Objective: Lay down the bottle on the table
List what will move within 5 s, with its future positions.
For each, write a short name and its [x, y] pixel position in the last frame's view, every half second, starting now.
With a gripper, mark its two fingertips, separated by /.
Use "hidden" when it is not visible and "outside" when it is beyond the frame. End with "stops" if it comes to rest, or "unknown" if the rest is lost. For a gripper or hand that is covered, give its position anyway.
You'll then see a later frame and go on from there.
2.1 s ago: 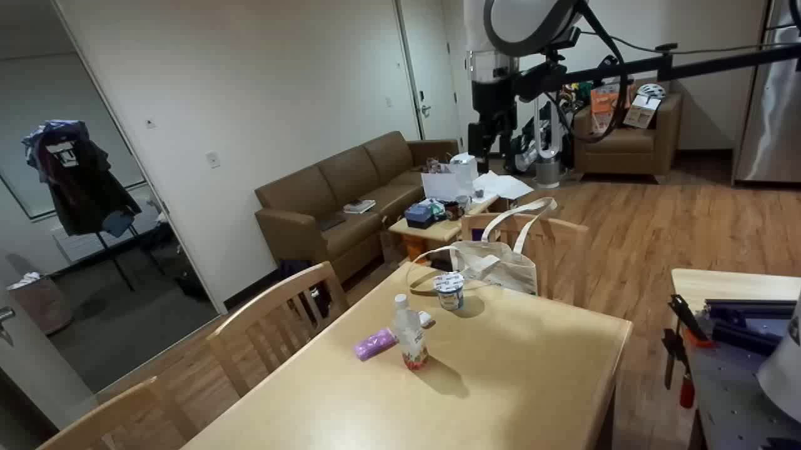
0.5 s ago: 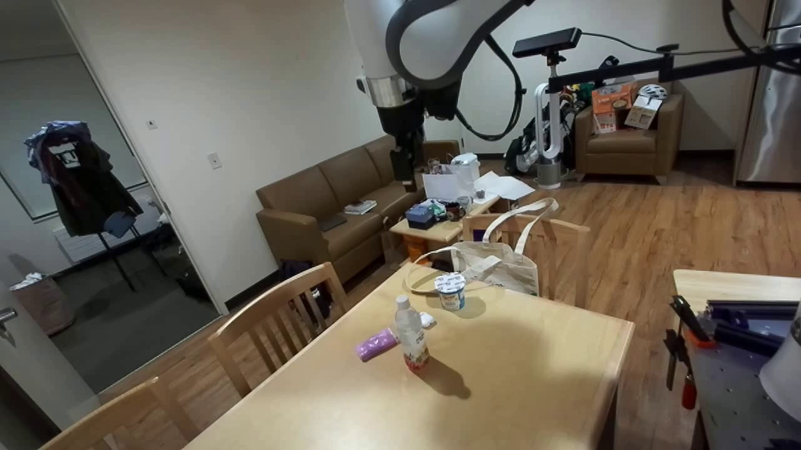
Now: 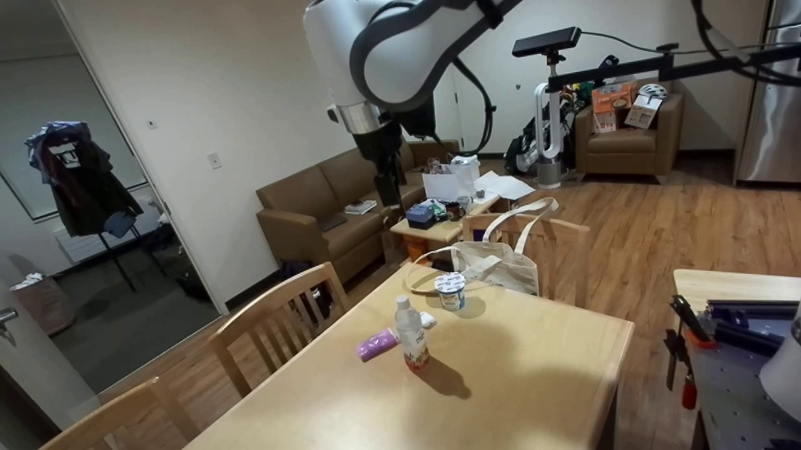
gripper: [404, 185]/[402, 214] [399, 209]/[397, 235] [374, 223]/[374, 247] [371, 234]/[369, 257] [395, 241]/[388, 264] [396, 252]/[378, 275] [370, 258]/[344, 279] [381, 257]/[355, 275] [399, 270]/[377, 292] [402, 268]/[383, 292] [406, 270]/[389, 295]

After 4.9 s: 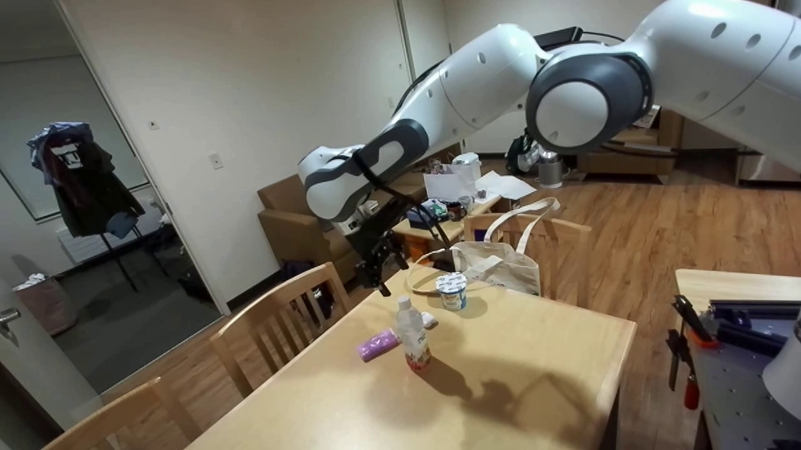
gripper: [406, 269]/[389, 293] [399, 278]/[383, 303] [398, 287]/[381, 311] [406, 289]/[390, 312] [404, 298]/[396, 312] [402, 305]/[401, 306] [402, 300]/[395, 310] [401, 289]/[386, 310] [406, 293]/[390, 317] [406, 303]/[393, 319] [416, 308]/[409, 316]

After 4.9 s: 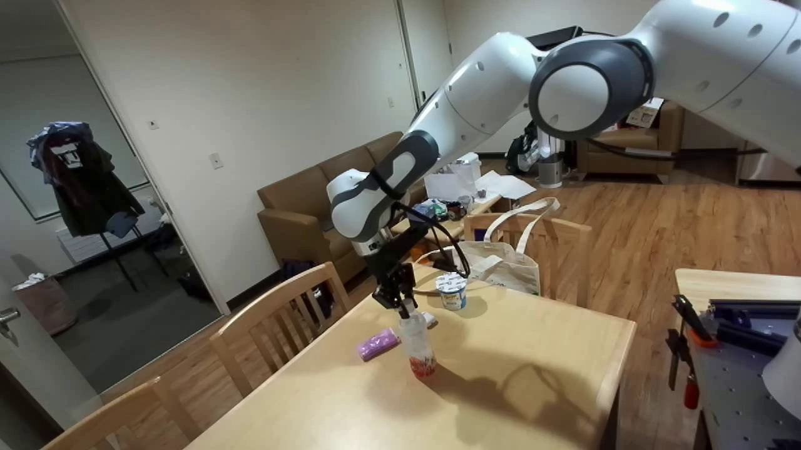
clear plastic bottle with red label: [417, 342] [419, 335] [418, 300] [425, 291] [417, 283] [381, 303] [354, 328] [377, 357] [388, 360] [387, 339] [382, 326]
gripper: [415, 308]/[408, 317] [418, 303]/[410, 311] [424, 272]/[414, 277] [433, 261]/[423, 265] [427, 259]/[416, 260] [400, 280]/[389, 280] [379, 305]/[369, 305] [396, 328]/[389, 333] [412, 330]/[411, 338] [413, 306]/[415, 314] [406, 301]/[411, 310]

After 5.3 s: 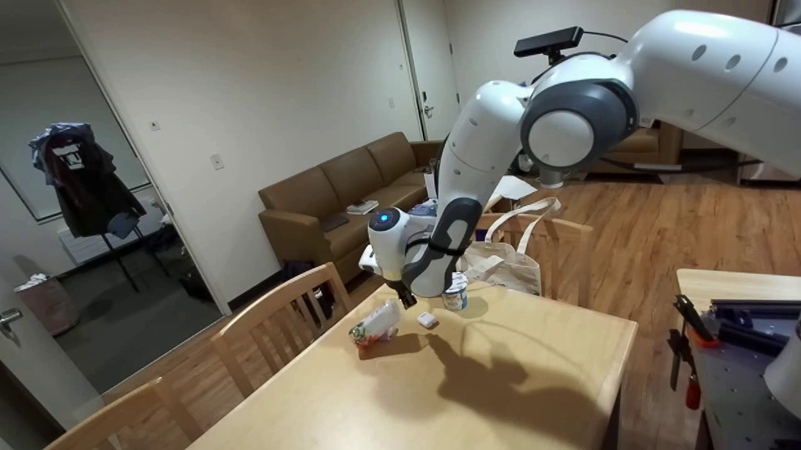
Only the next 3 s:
clear plastic bottle with red label: [378, 323] [376, 325] [376, 328] [390, 343] [395, 341] [389, 344] [393, 357]
gripper: [402, 297]/[407, 306] [401, 297]/[405, 307] [405, 305]/[410, 315] [417, 317]/[424, 326] [425, 318]/[433, 326] [413, 314]/[421, 322] [414, 332]/[423, 340]

